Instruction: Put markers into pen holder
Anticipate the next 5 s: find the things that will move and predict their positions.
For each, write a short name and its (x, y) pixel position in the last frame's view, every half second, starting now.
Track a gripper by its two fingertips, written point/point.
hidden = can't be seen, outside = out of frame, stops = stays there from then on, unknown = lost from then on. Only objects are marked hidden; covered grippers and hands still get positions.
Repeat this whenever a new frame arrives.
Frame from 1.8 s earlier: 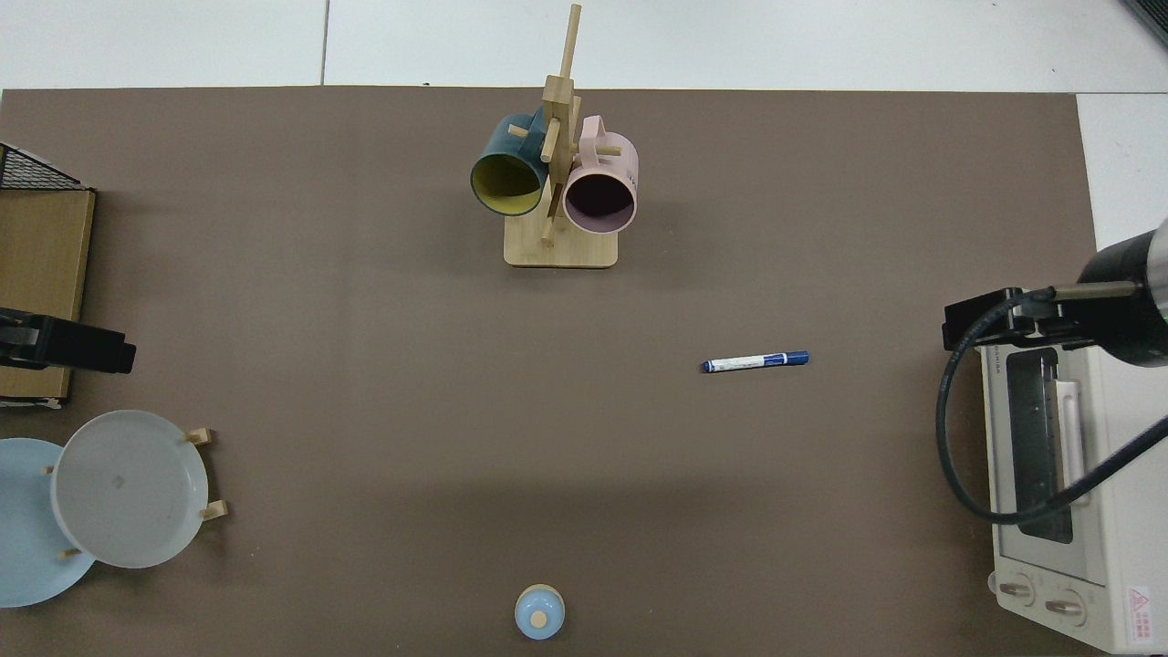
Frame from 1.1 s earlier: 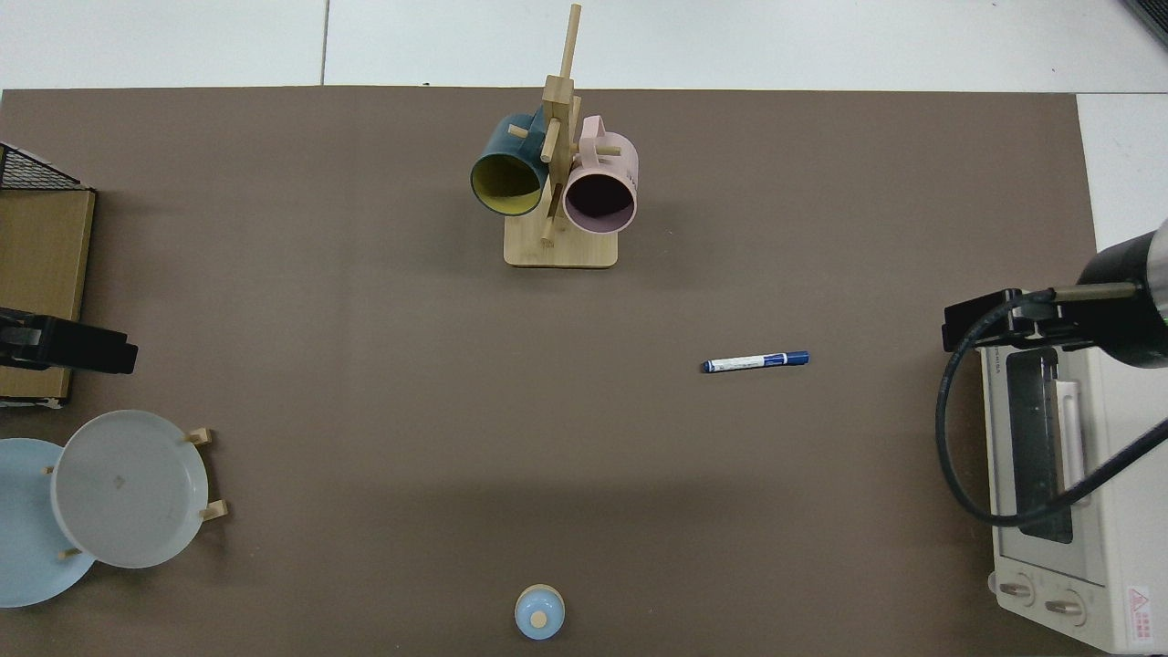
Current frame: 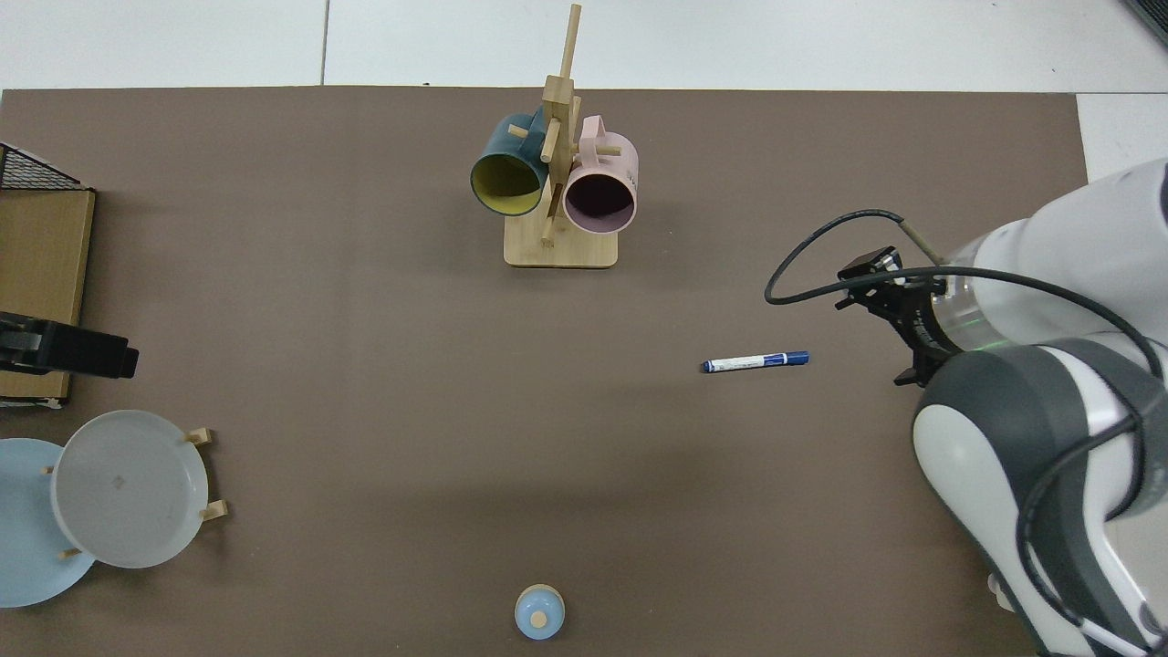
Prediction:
white marker with blue cap: (756, 361) (756, 361) (756, 361) (756, 361) (756, 361) (756, 361) (756, 361) (754, 359) (767, 349) (789, 346) (735, 393)
robot's left gripper: (127, 363)/(15, 350) (126, 367)/(14, 354) (127, 368)/(14, 355) (121, 403)/(8, 391) (123, 405)/(10, 392) (123, 406)/(10, 393) (132, 411)/(19, 399) (143, 412)/(30, 399) (143, 424)/(31, 410) (150, 412)/(39, 395) (199, 401)/(92, 376)
robot's right gripper: (902, 375)/(847, 306) (812, 391)/(788, 320) (817, 395)/(798, 328) (787, 397)/(767, 335) (790, 380)/(775, 320) (782, 382)/(767, 322) (770, 379)/(756, 331) (756, 362)/(753, 351) (766, 356)/(762, 345) (802, 348)/(796, 334) (757, 395)/(749, 380)

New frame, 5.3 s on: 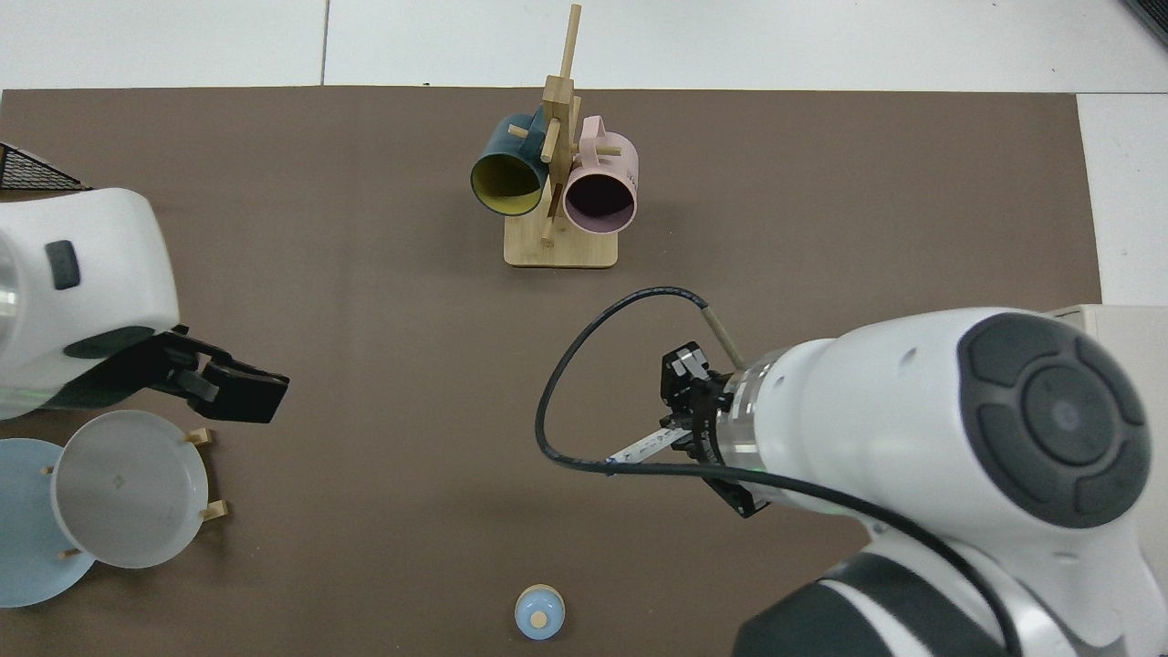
white marker with blue cap: (679, 434) (611, 433) (573, 414) (562, 416) hidden hidden hidden hidden hidden (533, 412) (525, 407)
robot's left gripper: (274, 387)/(180, 341) (347, 387)/(291, 303) (428, 451)/(390, 356) (516, 469)/(478, 384) (557, 465)/(522, 386) (556, 465)/(522, 391) (551, 450)/(531, 406) (548, 437)/(535, 409) (543, 428)/(536, 412) (539, 423)/(531, 407) (535, 420)/(527, 404)
robot's right gripper: (685, 437)/(677, 422) (622, 437)/(615, 421) (580, 420)/(574, 404) (583, 417)/(576, 401) (568, 424)/(562, 408) (570, 422)/(564, 406) (571, 417)/(565, 401) (570, 417)/(564, 401) (570, 417)/(564, 401) (577, 431)/(560, 385) (593, 452)/(558, 358)

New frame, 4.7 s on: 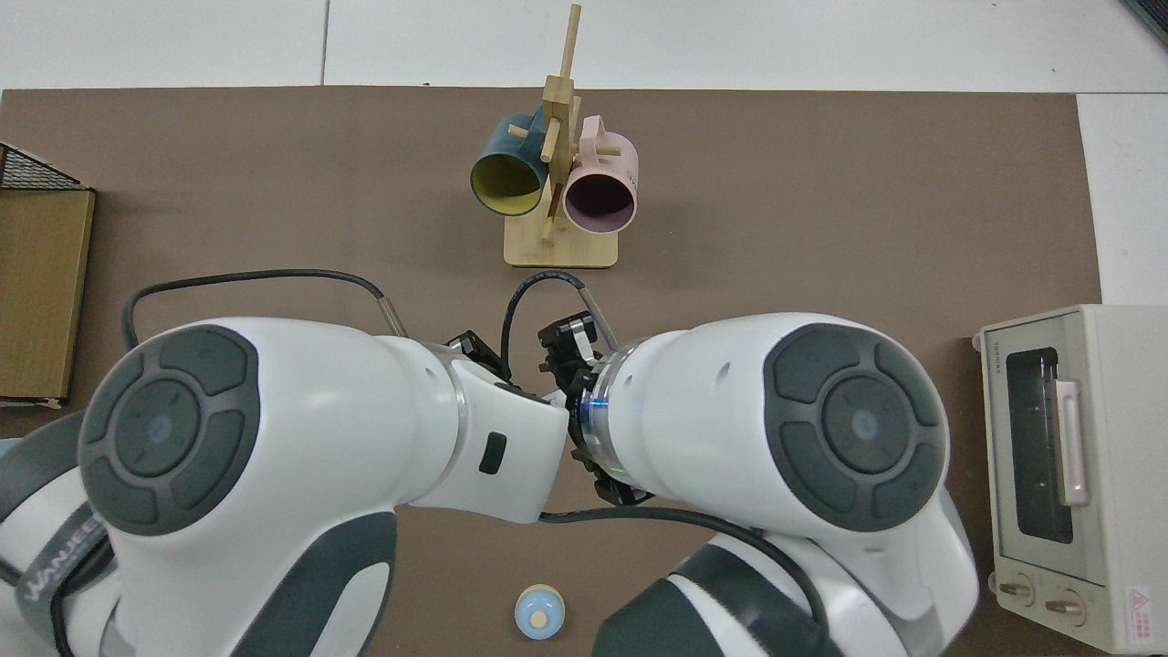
white marker with blue cap: (533, 412) (519, 404) (474, 355) (333, 323) (212, 293) (95, 282) (0, 266) hidden hidden hidden hidden
robot's left gripper: (536, 421)/(528, 404) (528, 416)/(520, 400) (453, 381)/(444, 365) (308, 355)/(296, 341) (190, 333)/(175, 320) (59, 326)/(43, 312) outside outside outside outside outside
robot's right gripper: (585, 447)/(556, 368) (607, 444)/(570, 352) (689, 410)/(636, 332) (781, 371)/(706, 322) (898, 317)/(811, 300) (984, 315)/(889, 311) (1042, 318)/(939, 315) (1055, 339)/(952, 334) (1045, 365)/(943, 359) (1035, 370)/(935, 363) (1036, 349)/(935, 341)

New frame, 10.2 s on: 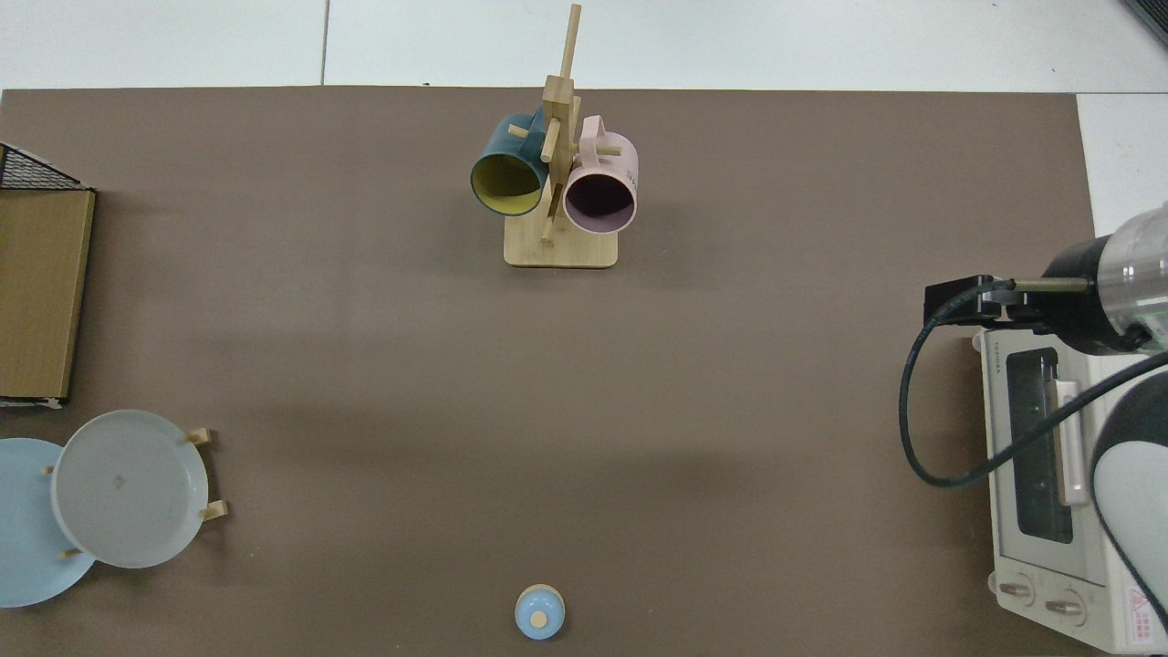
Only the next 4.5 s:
robot's left gripper: outside (101, 295)/(23, 217) (210, 334)/(118, 285) (190, 341)/(93, 312) (131, 348)/(29, 326) (135, 337)/(32, 315) (132, 324)/(30, 304) stops

